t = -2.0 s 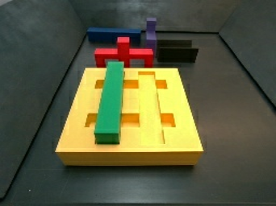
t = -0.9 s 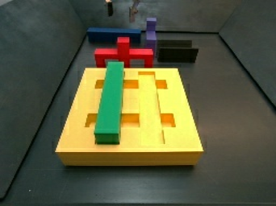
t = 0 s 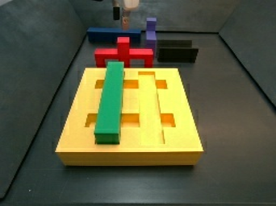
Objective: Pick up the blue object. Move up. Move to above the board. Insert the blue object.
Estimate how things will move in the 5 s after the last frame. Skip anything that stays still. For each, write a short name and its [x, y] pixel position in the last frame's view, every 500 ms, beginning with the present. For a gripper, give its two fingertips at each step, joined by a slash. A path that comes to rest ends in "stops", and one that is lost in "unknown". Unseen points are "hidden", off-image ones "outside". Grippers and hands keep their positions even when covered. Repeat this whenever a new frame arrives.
blue rectangular bar: [114, 35] [114, 35] [114, 35] [114, 35] [114, 35] [114, 35] [113, 35] [113, 35] [112, 29] [110, 11] hidden
robot gripper: [116, 20]/[125, 29] [118, 23]/[122, 33] [118, 24]/[120, 34] [117, 27]/[115, 36] [116, 31]/[114, 40] [114, 34]/[112, 38] [113, 34]/[111, 38] [112, 34]/[110, 38] [112, 28]/[110, 32] outside outside

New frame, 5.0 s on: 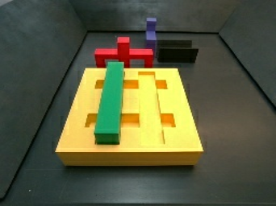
blue rectangular bar: hidden hidden hidden hidden hidden hidden [153, 34] [151, 53] [150, 73] [151, 86] [152, 99]
robot gripper: outside outside outside outside outside outside [134, 28]/[169, 28] [134, 48]/[166, 48] [136, 69]/[164, 70] [138, 83]/[164, 83] [139, 97]/[164, 97]

